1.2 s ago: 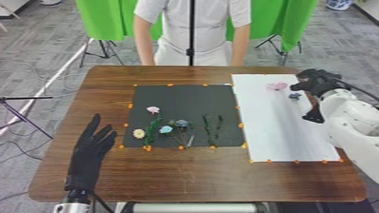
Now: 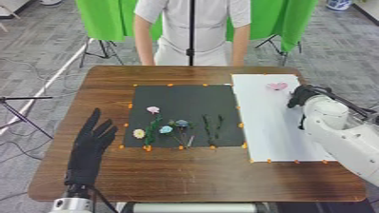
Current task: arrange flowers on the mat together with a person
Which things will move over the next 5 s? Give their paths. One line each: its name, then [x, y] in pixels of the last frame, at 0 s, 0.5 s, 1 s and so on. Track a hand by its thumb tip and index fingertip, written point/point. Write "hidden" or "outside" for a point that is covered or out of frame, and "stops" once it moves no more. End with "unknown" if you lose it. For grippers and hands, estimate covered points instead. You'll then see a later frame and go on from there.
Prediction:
dark blue flower: [295, 96] hidden hidden hidden [210, 120] stops
large pink flower: [277, 86] [277, 86] hidden hidden [277, 86] [277, 86] [277, 86] [277, 86] [277, 86] [277, 86] [242, 114]
left robot hand: [115, 128]/[110, 121] [116, 128]/[111, 120] [115, 129]/[110, 121] [115, 129]/[110, 122] [115, 130]/[110, 123] [115, 131]/[111, 124] [114, 133]/[110, 125] [114, 134]/[108, 127] [111, 144]/[109, 135] [112, 149]/[111, 140] [112, 149]/[112, 140]
right robot hand: [290, 106]/[292, 96] [289, 97]/[292, 91] [256, 91]/[257, 86] [223, 103]/[224, 98] [210, 121]/[211, 113] [214, 122]/[211, 107] [225, 121]/[225, 108] [237, 121]/[239, 109] [246, 132]/[248, 122] [248, 138]/[250, 128] [247, 133]/[249, 124]
human hand on the left: outside outside outside outside outside outside outside outside [231, 49]/[242, 46] [267, 80]/[268, 82] [240, 109]/[236, 115]

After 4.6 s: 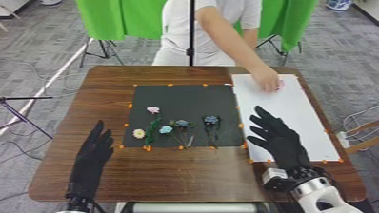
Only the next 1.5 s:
large pink flower: [277, 86] [233, 121] [230, 125] [230, 125]
left robot hand: [113, 149]/[112, 140] [111, 149]/[112, 140] [111, 138]/[107, 130] [111, 138]/[107, 130]
right robot hand: [248, 138]/[250, 128] [247, 132]/[248, 122] stops
human hand on the left: [277, 88]/[274, 91] [230, 115]/[226, 121] [252, 85]/[249, 90] [196, 60]/[202, 65]

